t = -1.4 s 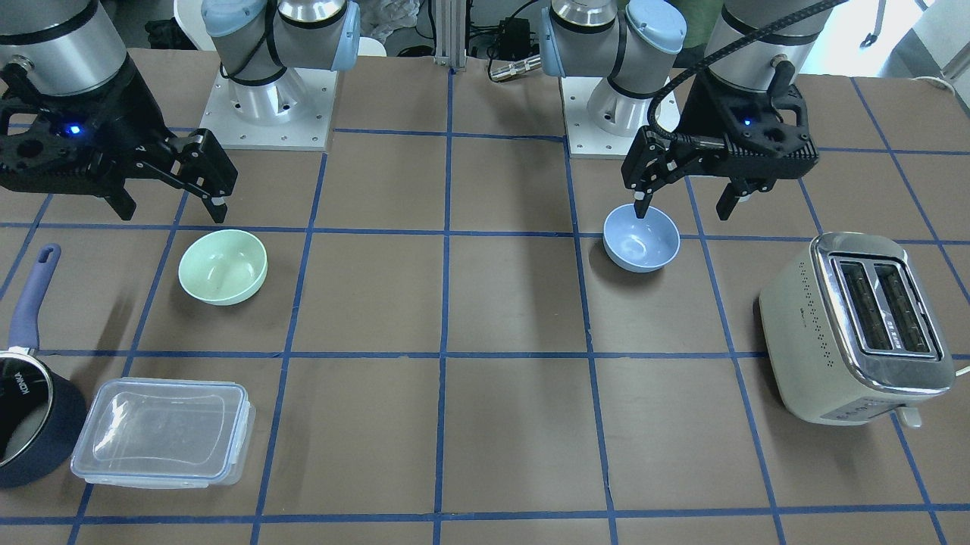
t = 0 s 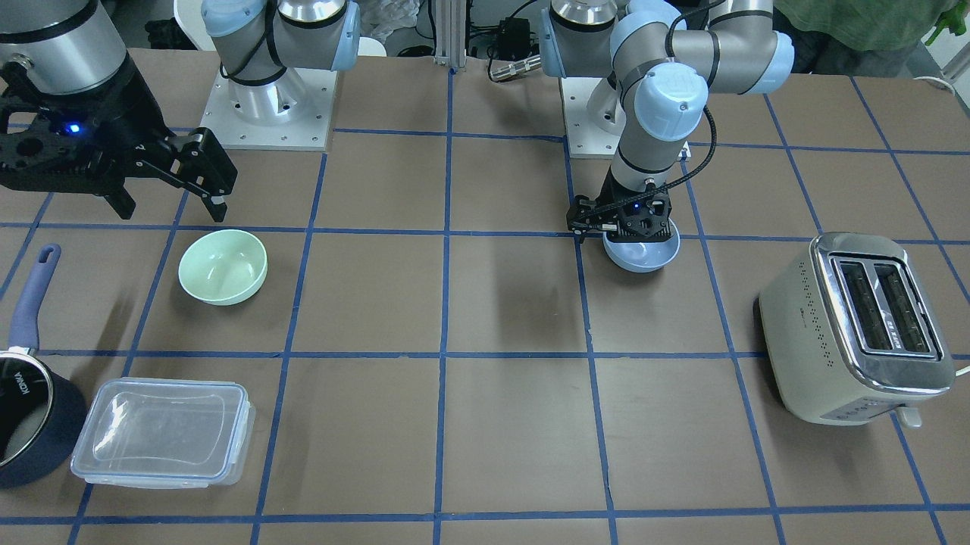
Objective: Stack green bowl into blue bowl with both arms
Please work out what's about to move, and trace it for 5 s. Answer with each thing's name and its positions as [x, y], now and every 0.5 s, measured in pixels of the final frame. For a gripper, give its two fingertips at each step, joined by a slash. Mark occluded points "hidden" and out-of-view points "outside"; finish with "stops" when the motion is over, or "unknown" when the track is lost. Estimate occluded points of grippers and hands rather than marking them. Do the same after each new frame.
blue bowl: [641, 239] [641, 239] [624, 259] [587, 287] [527, 323] [468, 359] [456, 363] stops
robot's left gripper: [635, 238]/[584, 240] [631, 243]/[595, 245] [601, 260]/[598, 260] [539, 296]/[536, 296] [461, 355]/[457, 356] [430, 368]/[427, 369] [471, 355]/[439, 359] [613, 295]/[542, 294] [723, 241]/[649, 235] [738, 220]/[664, 216] [738, 216]/[664, 211]
robot's right gripper: [220, 217]/[136, 214] [220, 217]/[135, 214] [220, 217]/[135, 214] [220, 217]/[136, 214] [219, 217]/[135, 214] [219, 217]/[135, 214] [209, 219]/[124, 216] [160, 225]/[76, 217] [153, 252]/[87, 246] [202, 266]/[153, 262] [198, 267]/[186, 266]

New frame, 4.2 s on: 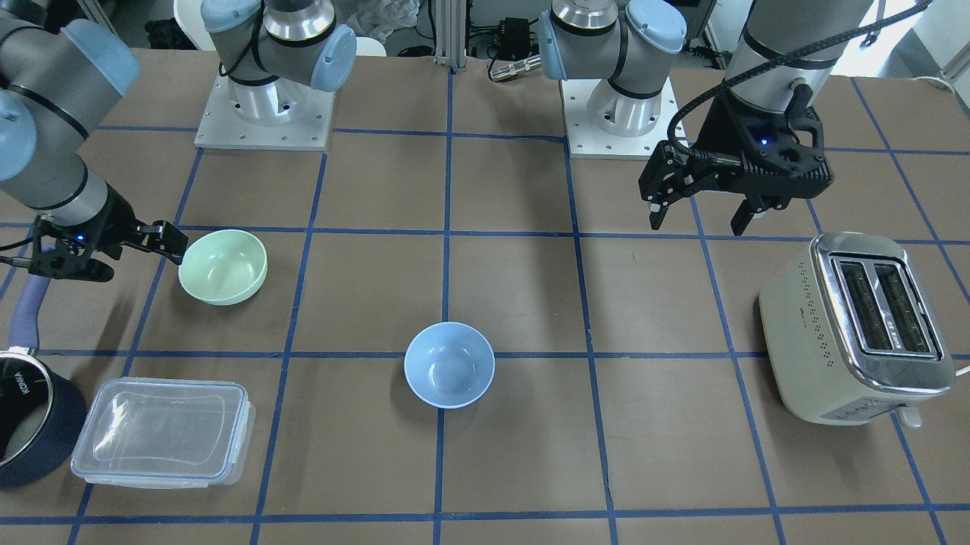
green bowl: [223, 266] [225, 272] [226, 278] [263, 304] [387, 358] [425, 363] [450, 364] stops
robot's left gripper: [733, 229]/[659, 224] [741, 217]/[667, 213] stops
robot's right gripper: [181, 260]/[123, 255] [205, 267]/[168, 265] [192, 269]/[189, 269] [216, 299]/[213, 299] [347, 350]/[345, 350] [410, 365]/[407, 365] [410, 357]/[407, 357] [412, 357]/[374, 352] [300, 294]/[224, 287] [225, 206]/[143, 207] [219, 218]/[136, 218]

